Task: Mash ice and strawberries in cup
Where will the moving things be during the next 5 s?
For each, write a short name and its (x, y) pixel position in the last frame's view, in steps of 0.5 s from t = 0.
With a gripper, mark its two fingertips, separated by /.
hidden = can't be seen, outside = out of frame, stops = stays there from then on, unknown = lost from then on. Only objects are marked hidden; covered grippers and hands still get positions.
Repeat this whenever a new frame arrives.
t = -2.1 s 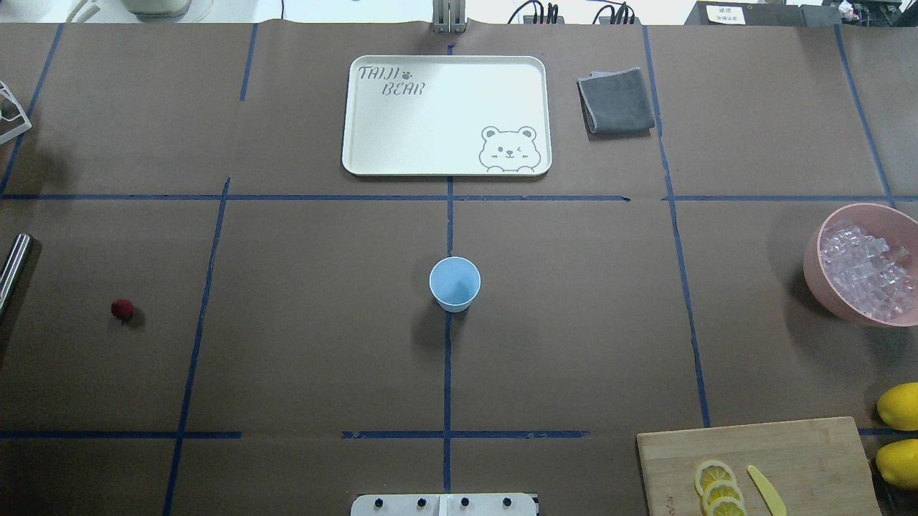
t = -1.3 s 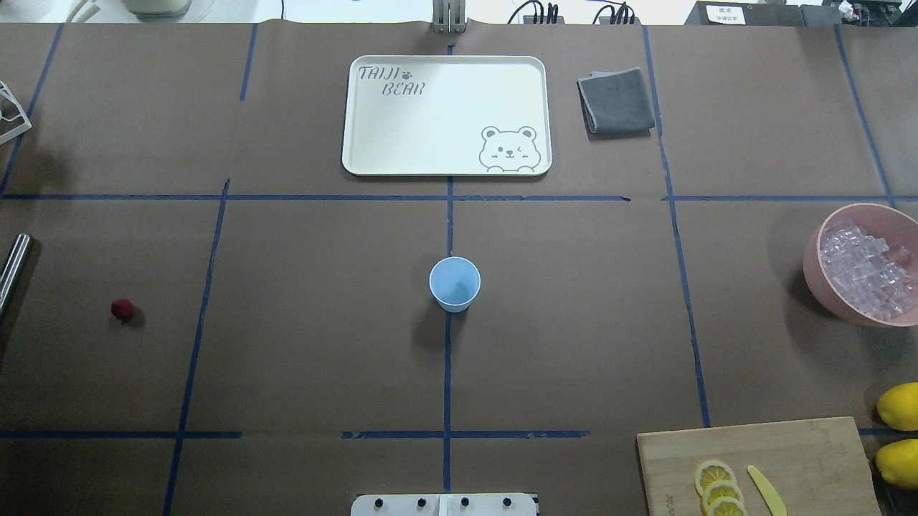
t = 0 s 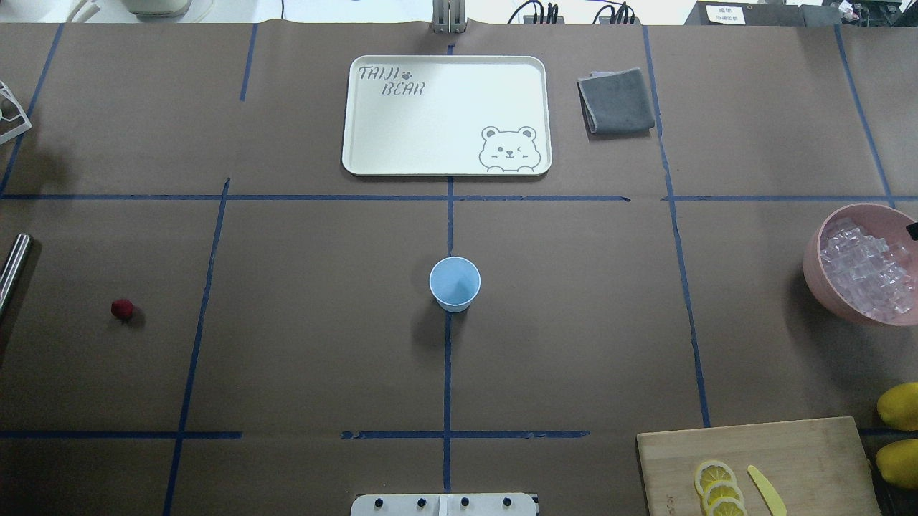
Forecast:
clear ice cube: (856, 280) (856, 280) (856, 280) (856, 280) (856, 280) (856, 280) (856, 280) (851, 266) (844, 251) (774, 243) (657, 243)
robot's right gripper: (914, 233)/outside (861, 244)/(908, 228) (852, 257)/(893, 242) (848, 268)/(885, 254) (847, 271)/(881, 258) (848, 272)/(880, 261) (848, 278)/(877, 267) (850, 278)/(870, 270) (851, 264)/(864, 259) (808, 207)/(822, 202) (670, 194)/(684, 190)

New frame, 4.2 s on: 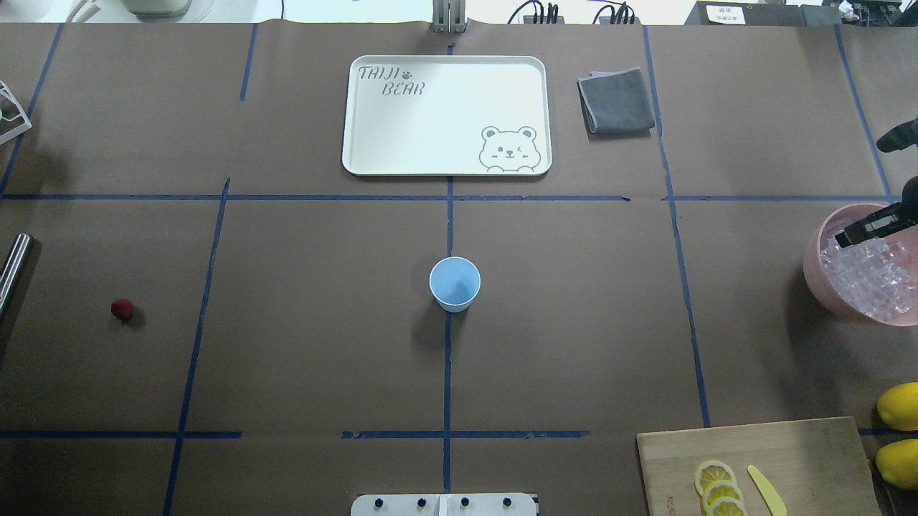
clear ice cube: (841, 244) (724, 243) (607, 243) (495, 247) hidden hidden hidden (462, 290) stops
robot's right gripper: (839, 240)/(853, 235) (758, 191)/(772, 187) (608, 213)/(623, 209) (494, 245)/(510, 243) (444, 270)/(461, 269) (440, 281)/(471, 278) (428, 278)/(485, 273) (474, 233)/(531, 229) (613, 171)/(666, 160) (769, 178)/(817, 157) (855, 233)/(898, 208)

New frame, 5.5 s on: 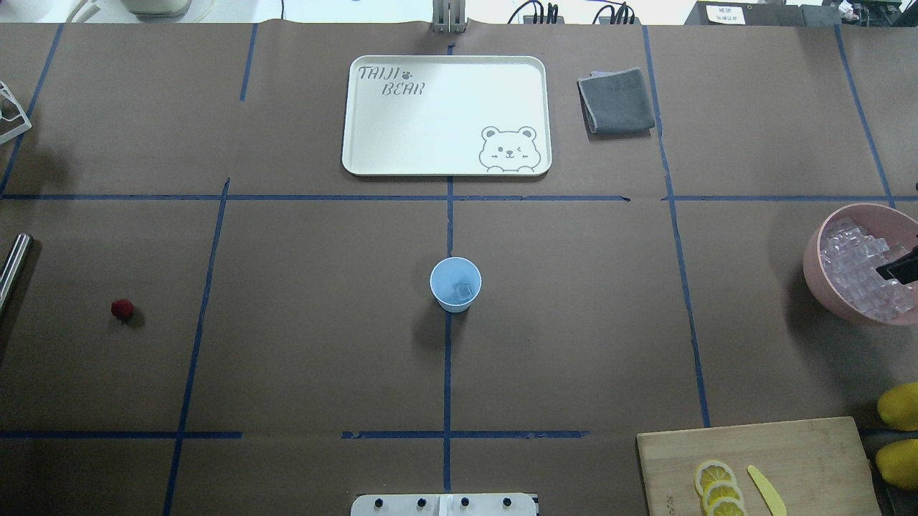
clear ice cube: (888, 295) (888, 295) (888, 295) (887, 280) (886, 265) (866, 241) (714, 224) (560, 249) (485, 269) (455, 280) hidden
robot's right gripper: (882, 273)/outside (878, 291)/(911, 259) (879, 297)/(908, 269) (887, 290)/(896, 281) (892, 276)/(902, 267) (869, 241)/(881, 234) (713, 221)/(728, 217) (543, 253)/(559, 251) (463, 263)/(479, 263) (452, 279)/(468, 279) (443, 284)/(474, 283)

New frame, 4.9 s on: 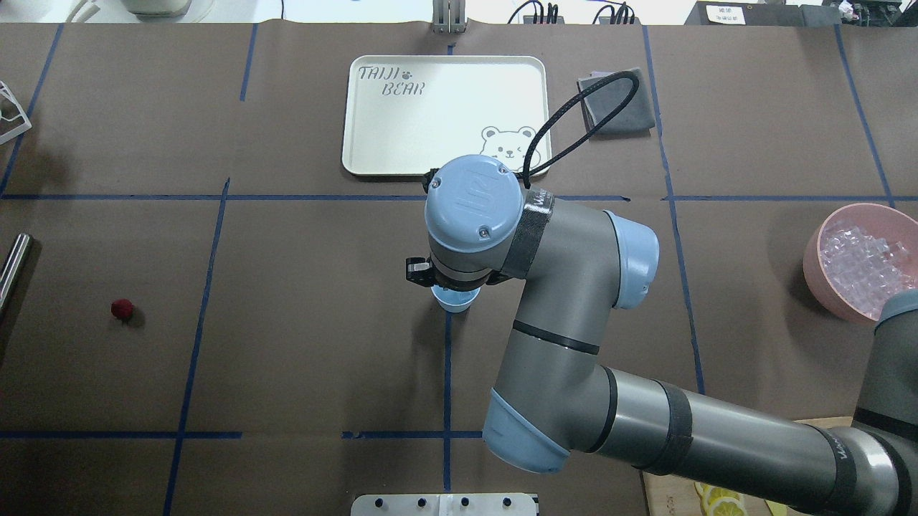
robot's right gripper: (447, 284)/(470, 283) (431, 282)/(490, 279) (486, 231)/(546, 226) (626, 183)/(683, 172) (795, 186)/(848, 167) (860, 225)/(908, 204) (864, 247)/(905, 226) (856, 261)/(893, 241) (860, 264)/(894, 247) (864, 264)/(888, 251) (869, 258)/(879, 252)

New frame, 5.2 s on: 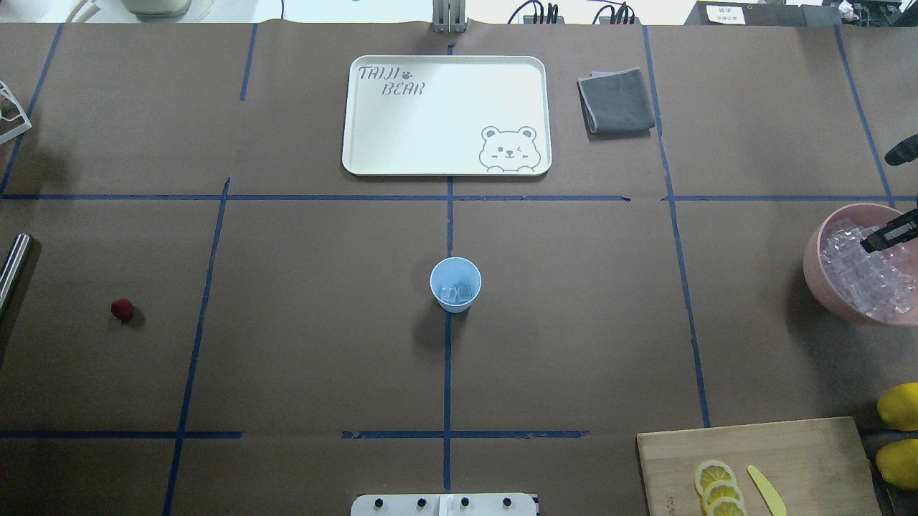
clear ice cube: (866, 247) (767, 204) (603, 227) (484, 248) (465, 263) (456, 278) (448, 291) stops
robot's right gripper: (865, 245)/(876, 240) (784, 204)/(796, 200) (602, 231)/(614, 229) (484, 247)/(499, 246) (454, 267)/(468, 266) (442, 277)/(480, 275) (447, 259)/(505, 255) (543, 204)/(598, 197) (745, 162)/(798, 144) outside outside

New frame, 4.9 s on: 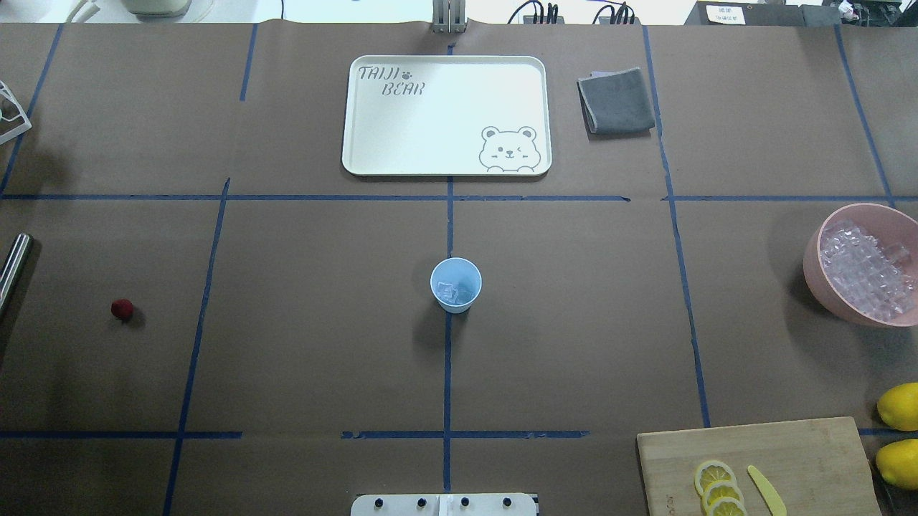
red strawberry: (123, 310) (123, 310) (123, 310) (123, 310) (123, 310) (123, 310) (123, 310) (123, 310) (137, 302) (199, 267) (272, 234)
robot's left gripper: outside outside outside/(34, 230) (48, 269)/(104, 274) (71, 289)/(125, 294) (97, 300)/(147, 305) (99, 302)/(147, 308) (109, 307)/(144, 310) (132, 302)/(149, 304) (186, 268)/(203, 270) (267, 228)/(286, 230)

